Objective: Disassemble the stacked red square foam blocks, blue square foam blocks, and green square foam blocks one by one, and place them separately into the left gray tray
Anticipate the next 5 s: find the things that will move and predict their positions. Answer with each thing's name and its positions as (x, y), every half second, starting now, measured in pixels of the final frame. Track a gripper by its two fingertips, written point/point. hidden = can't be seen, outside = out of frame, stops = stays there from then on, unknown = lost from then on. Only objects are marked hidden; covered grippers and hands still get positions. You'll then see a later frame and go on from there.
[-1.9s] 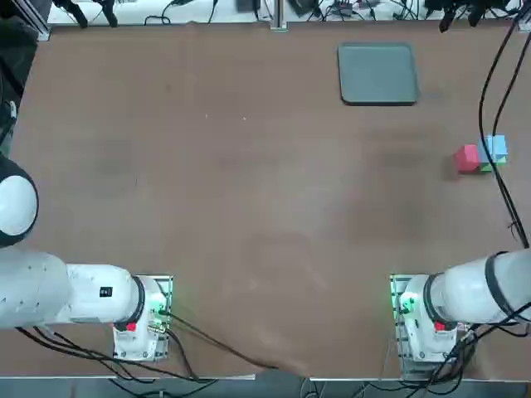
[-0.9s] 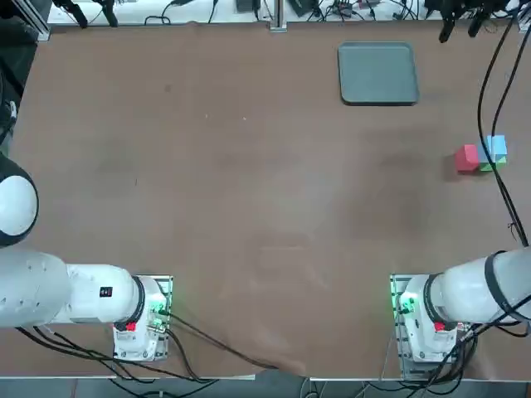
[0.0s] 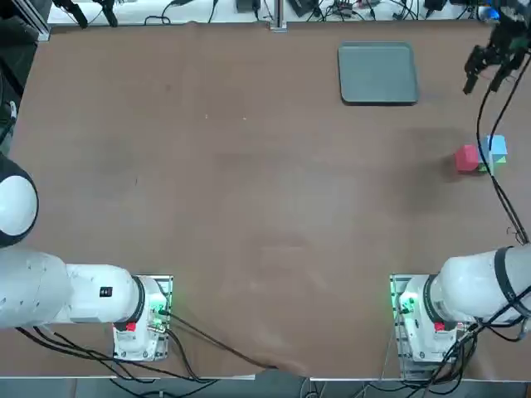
blue foam block: (493, 149) (493, 149) (493, 149) (493, 149) (493, 149) (493, 149) (493, 149) (493, 149) (496, 142) (487, 102) (455, 63)
right gripper: (466, 92)/(493, 90) (493, 124)/(518, 123) (486, 131)/(510, 130) (485, 137)/(510, 137) (484, 142)/(508, 143) (483, 143)/(507, 143) (481, 145)/(506, 145) (480, 149)/(504, 147) (483, 141)/(506, 139) (475, 101)/(499, 96) (443, 63)/(468, 55)

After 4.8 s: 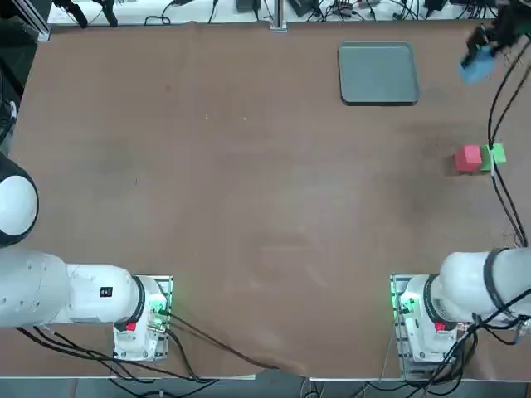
blue foam block: (477, 66) (433, 61) (408, 61) (402, 66) (400, 63) stops
right gripper: (464, 66)/(490, 56) (422, 60)/(445, 54) (399, 60)/(419, 55) (393, 66)/(413, 61) (393, 54)/(413, 54) (400, 39)/(421, 40) (428, 43)/(452, 49) (462, 51)/(489, 64) (484, 92)/(505, 113) (474, 124)/(486, 148) (466, 134)/(477, 159)

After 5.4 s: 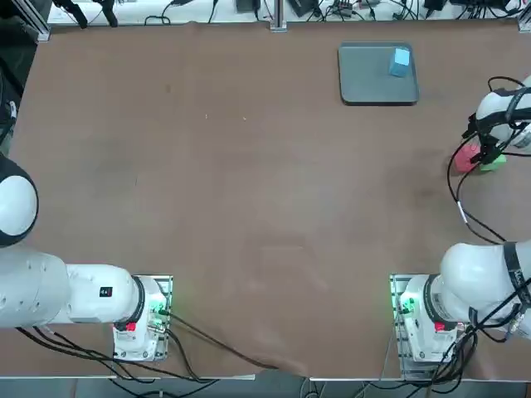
red foam block: (467, 158) (467, 158) (467, 158) (467, 158) (467, 158) (467, 158) (468, 158) (468, 155) (470, 128) (437, 91) (403, 65)
right gripper: (464, 138)/(472, 162) (464, 139)/(472, 163) (466, 140)/(475, 165) (466, 141)/(475, 166) (464, 143)/(472, 168) (463, 144)/(471, 169) (461, 147)/(469, 171) (463, 144)/(470, 166) (462, 119)/(475, 140) (427, 87)/(445, 98) (392, 63)/(413, 67)

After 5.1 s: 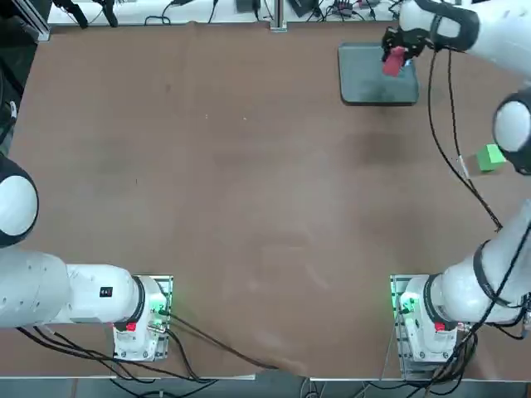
red foam block: (394, 61) (384, 71) stops
right gripper: (384, 60)/(404, 63) (374, 71)/(393, 71) (373, 68)/(392, 70) (376, 60)/(396, 63) (402, 53)/(424, 57) (445, 51)/(470, 60) (467, 89)/(487, 104) (489, 127)/(504, 148) (493, 138)/(506, 162) (492, 141)/(503, 166) (489, 141)/(499, 166)

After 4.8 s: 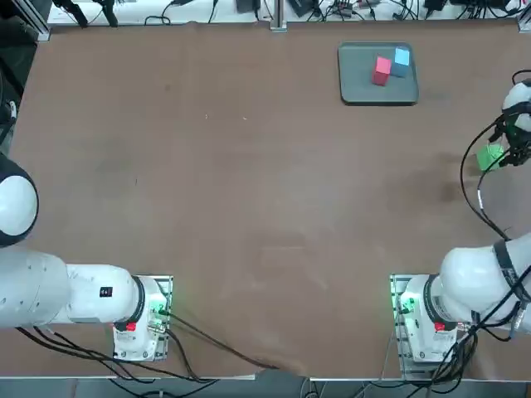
green foam block: (492, 158) (492, 158) (492, 158) (492, 158) (491, 157) (490, 143) (482, 106) (419, 74) (381, 63) (369, 74) (359, 81)
right gripper: (490, 141)/(500, 165) (488, 142)/(498, 167) (486, 143)/(497, 167) (485, 143)/(495, 168) (485, 145)/(494, 170) (485, 130)/(494, 155) (471, 99)/(489, 116) (408, 69)/(428, 75) (370, 61)/(392, 60) (359, 74)/(380, 72) (349, 82)/(369, 80)

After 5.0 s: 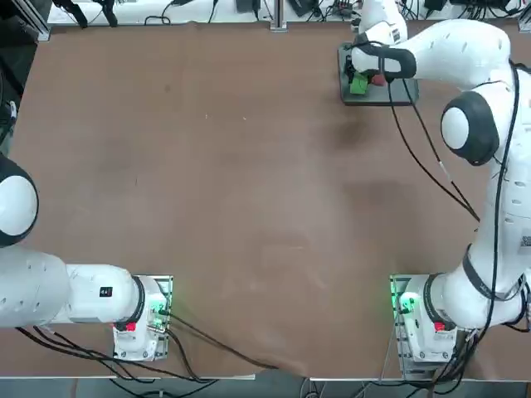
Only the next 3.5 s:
right gripper: (349, 82)/(369, 80) (352, 74)/(372, 74) (360, 62)/(382, 62) (373, 46)/(398, 45) (413, 31)/(440, 25) (431, 24)/(459, 17) (439, 35)/(468, 28) (449, 46)/(479, 38)

